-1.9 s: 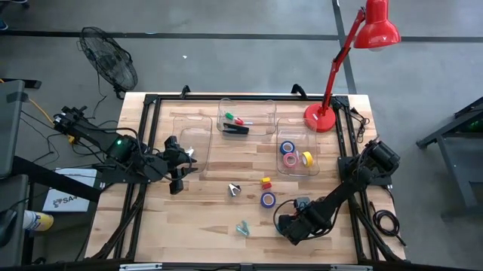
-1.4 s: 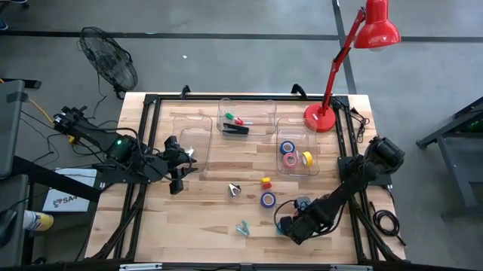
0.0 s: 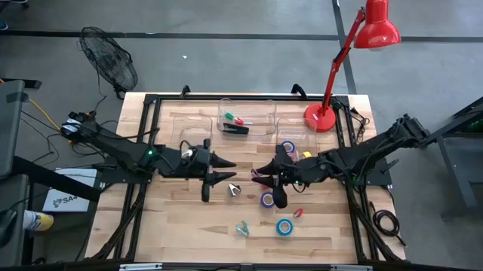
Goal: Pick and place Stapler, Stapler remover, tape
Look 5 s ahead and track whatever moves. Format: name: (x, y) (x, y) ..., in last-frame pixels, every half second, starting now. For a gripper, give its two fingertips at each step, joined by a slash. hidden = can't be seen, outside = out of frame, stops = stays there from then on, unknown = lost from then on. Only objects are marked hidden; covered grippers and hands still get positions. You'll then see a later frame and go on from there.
purple staple remover: (257, 174) (250, 169) (243, 164) (240, 162) (239, 161) (234, 156) hidden hidden hidden hidden hidden
robot's left gripper: (236, 166)/(236, 173) (241, 159)/(241, 167) (241, 159)/(241, 166) (241, 160)/(241, 165) (241, 160)/(241, 166) (239, 158)/(240, 163) (214, 141)/(217, 144) (193, 138)/(197, 140) (188, 138)/(192, 139) (182, 135)/(191, 138) (187, 135)/(196, 139)
robot's right gripper: (253, 178)/(253, 173) (247, 168)/(247, 163) (239, 168)/(239, 163) (237, 168)/(237, 163) (237, 167)/(237, 161) (243, 173)/(244, 162) (251, 176)/(253, 165) (251, 172)/(253, 162) (251, 172)/(254, 161) (251, 172)/(254, 161) (256, 175)/(260, 166)

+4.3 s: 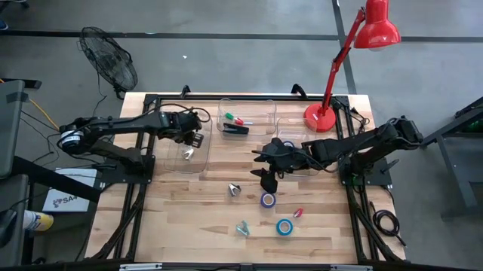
light blue tape roll: (285, 227) (285, 227) (285, 227) (285, 227) (285, 227) (285, 227) (285, 227) hidden hidden hidden (277, 191)
robot's left gripper: (184, 136)/(189, 138) (182, 135)/(192, 139) (194, 128)/(202, 132) (201, 134)/(207, 142) (202, 137)/(207, 145) stops
robot's right gripper: (251, 172)/(254, 161) (252, 172)/(256, 162) (261, 179)/(266, 171) (265, 193)/(272, 188) (277, 227)/(286, 222) (276, 236)/(285, 233) (274, 236)/(283, 233) (271, 231)/(280, 227) (272, 232)/(279, 228) (274, 229)/(276, 228) (271, 202)/(273, 202)

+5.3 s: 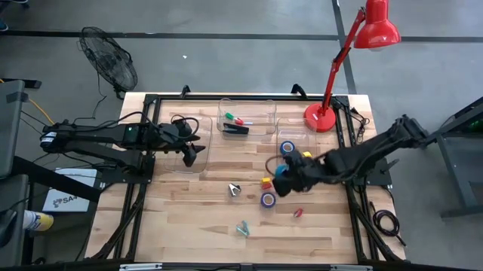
light blue tape roll: (282, 172) hidden hidden hidden hidden hidden hidden hidden (300, 146) stops
robot's right gripper: (277, 178)/(279, 177) (288, 155)/(289, 154) (293, 149)/(294, 149) (294, 150)/(297, 149) (292, 149)/(297, 146) (291, 147)/(297, 143) (287, 157)/(290, 151) (283, 177)/(283, 168) (266, 202)/(267, 192) (260, 210)/(262, 201) (262, 211)/(267, 202)

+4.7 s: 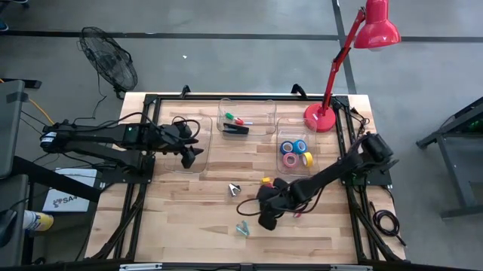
robot's right gripper: (261, 211)/(264, 202) (262, 210)/(267, 202) (264, 212)/(266, 204) (266, 213)/(266, 211) (272, 188)/(273, 187) (292, 163)/(293, 162) (292, 166)/(294, 166) (291, 166)/(293, 164) (289, 167)/(295, 163) (285, 162)/(291, 158) (294, 189)/(294, 180)

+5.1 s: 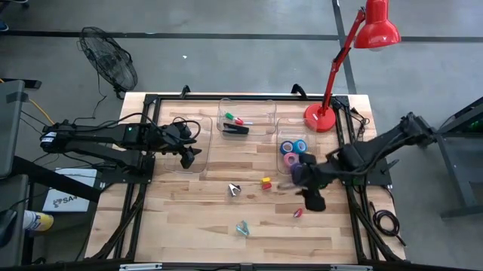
robot's right gripper: (296, 194)/(295, 185) (298, 212)/(294, 203) (301, 218)/(295, 208) (301, 218)/(294, 209) (302, 219)/(296, 210) (302, 217)/(297, 210) (298, 219)/(296, 216) (269, 213)/(267, 209) (251, 173)/(251, 170) (251, 135)/(252, 132) (253, 118)/(255, 116)

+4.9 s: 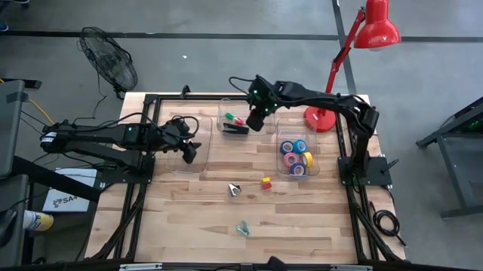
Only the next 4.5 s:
robot's right gripper: (252, 117)/(253, 114) (259, 126)/(260, 124) (259, 130)/(260, 126) (258, 129)/(261, 123) (253, 138)/(253, 131) (254, 160)/(254, 153) (267, 181)/(266, 173) (267, 182)/(265, 175) (264, 183)/(261, 175) (264, 183)/(261, 176)

